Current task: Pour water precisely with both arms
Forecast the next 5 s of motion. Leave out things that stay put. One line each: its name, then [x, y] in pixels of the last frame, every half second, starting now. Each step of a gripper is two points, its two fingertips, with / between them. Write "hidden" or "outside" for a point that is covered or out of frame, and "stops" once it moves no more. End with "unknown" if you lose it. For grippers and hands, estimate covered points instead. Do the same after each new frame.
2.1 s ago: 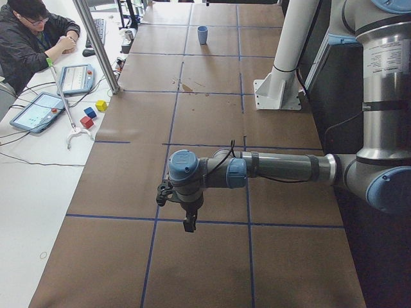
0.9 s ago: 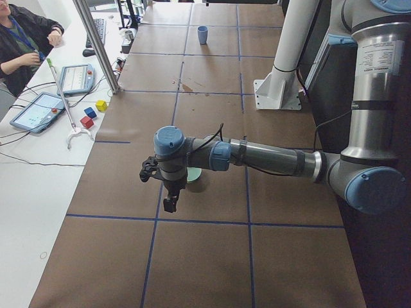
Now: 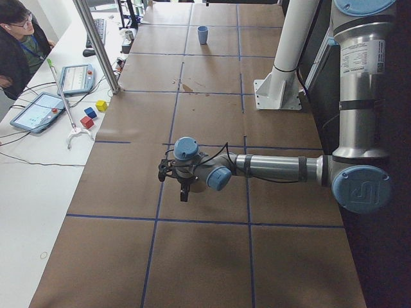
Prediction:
green bowl: hidden hidden [188, 175] [188, 170] [189, 162] [187, 137] [186, 113] [185, 88] [188, 88] [191, 88] [192, 88]
robot's left gripper: [185, 198]/[188, 180] [191, 192]/[190, 175] [193, 186]/[192, 170] [195, 176]/[195, 175] [192, 169]/[192, 168] [183, 144]/[182, 144] [185, 112]/[185, 112] [190, 94]/[190, 94] [192, 91]/[192, 91] [194, 93]/[194, 93] [196, 95]/[195, 94]

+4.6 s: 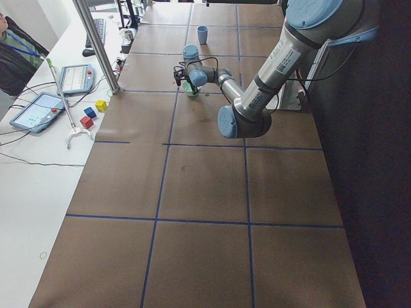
robot's left gripper: [194, 94]/[194, 93] [196, 96]/[195, 94] [195, 98]/[192, 89] [190, 109]/[189, 96] [185, 127]/[189, 114] [178, 165]/[186, 149] [182, 208]/[189, 186] [183, 212]/[189, 190] [182, 212]/[187, 189] stops
robot's right gripper: [209, 6]/[207, 0] [208, 6]/[207, 0] [208, 6]/outside [206, 5]/outside [204, 5]/outside [200, 6]/[197, 1] [201, 14]/[199, 9] [205, 22]/[203, 15] [210, 26]/[209, 19] [211, 32]/[211, 24] [211, 34]/[212, 27]

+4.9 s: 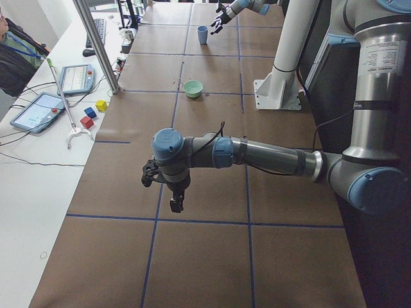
blue cup: [202, 35] [202, 35] [202, 35] [202, 35] [202, 35] [202, 35] [201, 34] [200, 34] [199, 35] [196, 40] [194, 45]
robot's right gripper: [211, 34]/[212, 26] [209, 35]/[210, 28] [206, 38]/[207, 31] [204, 40]/[206, 32] [203, 41]/[205, 33] [202, 38]/[203, 30] [200, 38]/[202, 30] [199, 38]/[200, 31] [198, 37]/[199, 30] [195, 44]/[196, 35] [190, 53]/[190, 42]

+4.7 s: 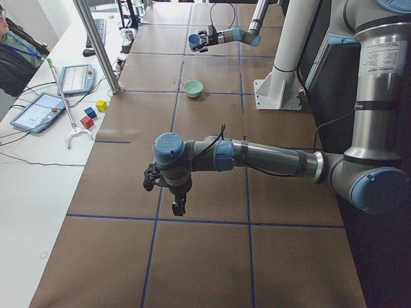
blue cup: [194, 42] [193, 48] [192, 54] [191, 60] stops
robot's right gripper: [193, 48]/[193, 38] [189, 58]/[188, 47] [189, 65]/[188, 53] [190, 68]/[189, 55] stops

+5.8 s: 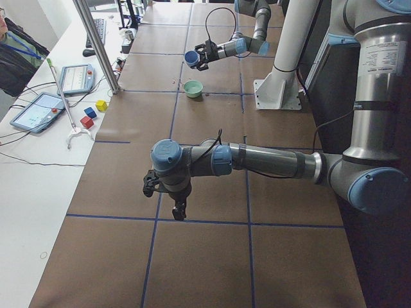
blue cup: [191, 59] [194, 48] [197, 39] [202, 33] [205, 31] [205, 33] [203, 34] stops
robot's right gripper: [191, 68]/[189, 56] [192, 55]/[191, 45] [197, 42]/[197, 34] [201, 38]/[201, 31] [204, 35]/[203, 28] [204, 36]/[204, 29] [203, 38]/[203, 31] [201, 37]/[201, 30] stops

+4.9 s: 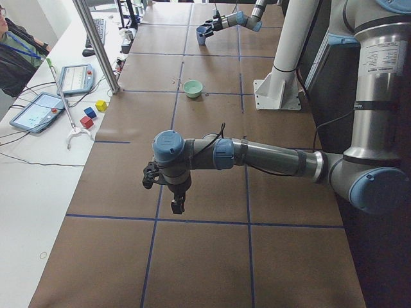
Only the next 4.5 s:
robot's left gripper: [182, 210]/[187, 188] [182, 210]/[187, 188] [182, 210]/[187, 188] [182, 209]/[187, 186] [181, 206]/[186, 183] [180, 203]/[184, 180] [176, 198]/[180, 176] [173, 178]/[176, 158] [177, 138]/[179, 123] [189, 111]/[188, 99]
robot's right gripper: [200, 35]/[200, 27] [199, 33]/[199, 25] [195, 26]/[196, 18] [190, 19]/[190, 12] [188, 14]/[188, 7] [192, 12]/[192, 4] [200, 4]/outside [204, 1]/outside stops

